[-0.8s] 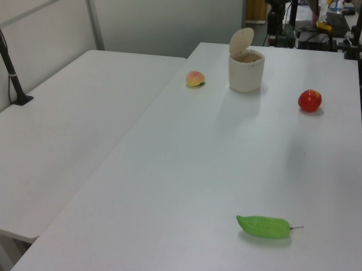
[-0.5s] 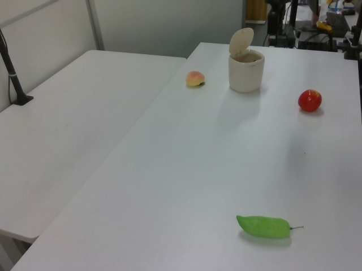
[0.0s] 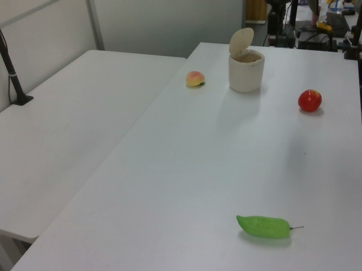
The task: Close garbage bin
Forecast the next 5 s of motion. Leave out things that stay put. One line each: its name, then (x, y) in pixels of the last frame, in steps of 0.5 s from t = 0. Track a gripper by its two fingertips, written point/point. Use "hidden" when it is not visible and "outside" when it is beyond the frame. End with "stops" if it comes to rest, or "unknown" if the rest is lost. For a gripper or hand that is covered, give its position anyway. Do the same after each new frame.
white garbage bin lid: (242, 42) (242, 42) (242, 42) (242, 42) (242, 42) (242, 42) (242, 42) (242, 42) (242, 42) (245, 48) (246, 53)
gripper: (279, 33)/(273, 45) (278, 37)/(274, 47) (276, 45)/(276, 45) (277, 42)/(277, 42) (267, 33)/(267, 34) (259, 23)/(259, 24) (254, 16)/(254, 16) (245, 22)/(245, 22) (244, 29)/(243, 29) (249, 42)/(249, 42) (252, 51)/(252, 51)

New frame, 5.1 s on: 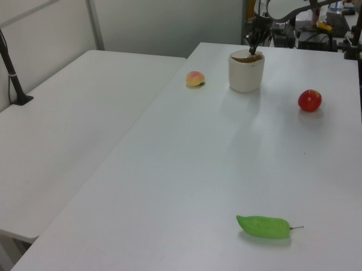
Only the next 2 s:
gripper: (252, 52)/(252, 52) (253, 57)/(253, 57) (253, 57)/(253, 57) (248, 51)/(248, 51) (247, 58)/(247, 58)

